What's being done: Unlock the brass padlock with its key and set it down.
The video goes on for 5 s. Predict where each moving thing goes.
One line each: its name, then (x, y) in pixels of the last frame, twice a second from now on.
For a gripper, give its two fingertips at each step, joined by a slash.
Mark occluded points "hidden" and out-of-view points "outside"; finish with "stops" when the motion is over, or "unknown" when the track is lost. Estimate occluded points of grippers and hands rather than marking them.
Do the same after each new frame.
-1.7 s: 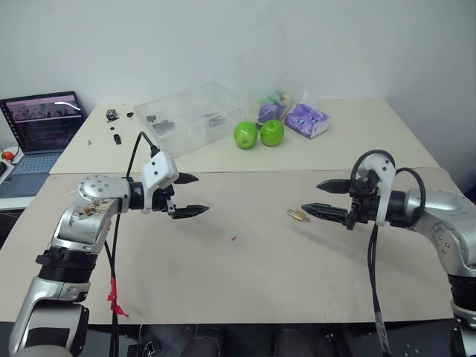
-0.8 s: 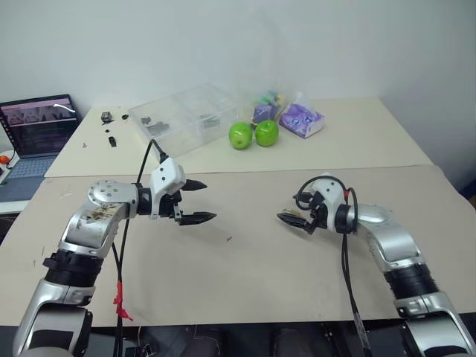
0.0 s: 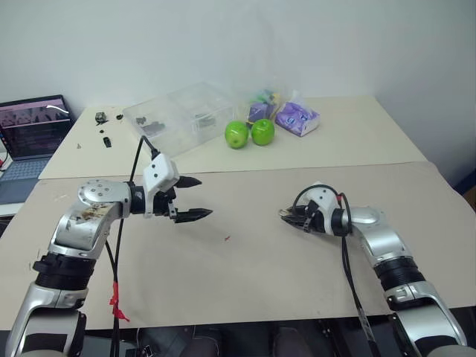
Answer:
brass padlock: (288, 213) (259, 225) (230, 237) (230, 238) (232, 237) (233, 237) (233, 232) (232, 226) (251, 201) (251, 203) (242, 216)
small silver key: hidden hidden hidden (241, 238) (244, 238) (245, 238) (244, 233) (243, 227) (264, 202) (264, 204) (256, 217)
left gripper: (202, 183)/(213, 211) (190, 189)/(201, 218) (178, 195)/(188, 225) (196, 201)/(201, 232) (230, 211)/(231, 240) (241, 217)/(240, 246) (241, 220)/(240, 240) (240, 221)/(240, 232) (259, 198)/(260, 207) (259, 202)/(259, 209) (250, 216)/(249, 222)
right gripper: (286, 210)/(281, 217) (257, 221)/(253, 230) (228, 232)/(225, 243) (255, 214)/(251, 241) (276, 208)/(267, 236) (289, 206)/(276, 233) (291, 205)/(277, 231) (291, 205)/(277, 231) (300, 183)/(285, 211) (292, 180)/(279, 213) (274, 193)/(263, 229)

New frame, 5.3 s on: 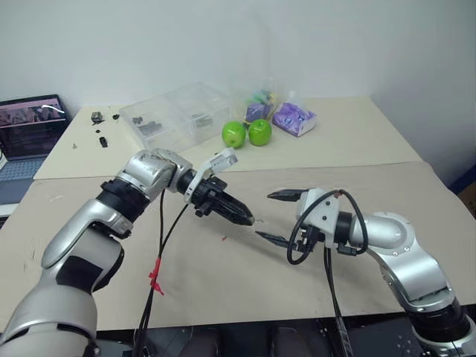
right gripper: (267, 196)/(255, 231) (264, 210)/(259, 224) (264, 211)/(261, 221) (263, 213)/(263, 219) (261, 213)/(258, 219) (263, 208)/(260, 214) (263, 214)/(260, 220) (262, 214)/(259, 220) (262, 206)/(258, 216) (264, 207)/(259, 225) (266, 206)/(261, 222)

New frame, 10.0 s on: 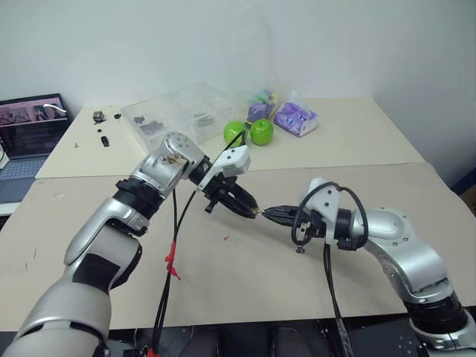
brass padlock: (249, 209) (251, 213) (248, 215) (263, 208) (263, 212) (262, 213) (261, 213) (262, 212) (262, 210) (260, 209) (257, 205)
small silver key: (263, 212) (265, 214) (262, 214) (278, 207) (277, 211) (278, 213) (277, 213) (277, 212) (276, 211) (275, 210) (273, 206)
left gripper: (257, 207)/(255, 218) (259, 211)/(258, 220) (256, 212)/(256, 221) (272, 206)/(271, 214) (271, 210)/(271, 218) (272, 211)/(270, 219) (271, 212)/(269, 219) (270, 209)/(269, 218) (269, 208)/(268, 216) (269, 205)/(268, 217) (269, 198)/(269, 221)
right gripper: (264, 210)/(262, 213) (267, 212)/(266, 217) (271, 193)/(270, 217) (269, 194)/(268, 219) (266, 194)/(265, 219) (266, 196)/(264, 221) (268, 197)/(266, 222) (269, 205)/(268, 217) (268, 205)/(267, 215) (267, 204)/(266, 213) (265, 200)/(264, 210)

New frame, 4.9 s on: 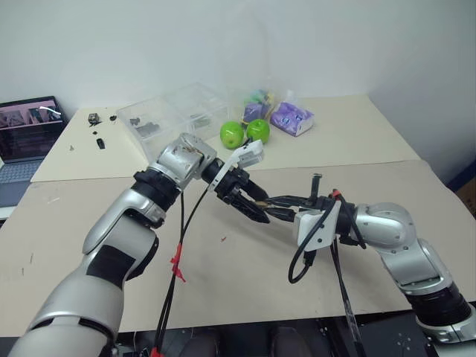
brass padlock: (257, 205) (259, 205) (267, 201) (268, 197) (268, 197) (268, 193) (269, 189) (269, 186) (275, 191) (270, 198) (260, 204)
small silver key: (272, 206) (274, 207) (284, 203) (284, 200) (284, 199) (285, 195) (285, 191) (286, 187) (290, 194) (285, 200) (275, 205)
left gripper: (269, 198)/(269, 222) (270, 199)/(268, 216) (263, 146)/(264, 168) (265, 172)/(265, 196) (260, 172)/(259, 176) (260, 180)/(260, 184) (261, 187)/(261, 191) (262, 193)/(262, 197) (251, 191)/(251, 194) (239, 194)/(239, 197) (230, 189)/(230, 206)
right gripper: (265, 200)/(264, 210) (267, 202)/(266, 210) (277, 197)/(274, 205) (276, 193)/(274, 202) (277, 193)/(275, 202) (277, 189)/(275, 198) (278, 185)/(276, 194) (278, 182)/(276, 190) (283, 188)/(281, 196) (278, 194)/(276, 202) (268, 200)/(266, 208)

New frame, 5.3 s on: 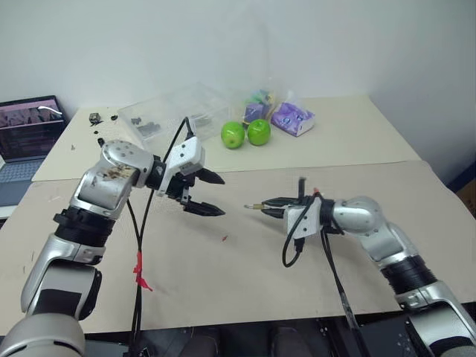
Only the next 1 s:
brass padlock: (254, 207) (250, 221) (255, 222)
small silver key: (268, 208) hidden (268, 224)
right gripper: (262, 202)/(260, 210) (255, 217)/(257, 225) (277, 207)/(281, 227)

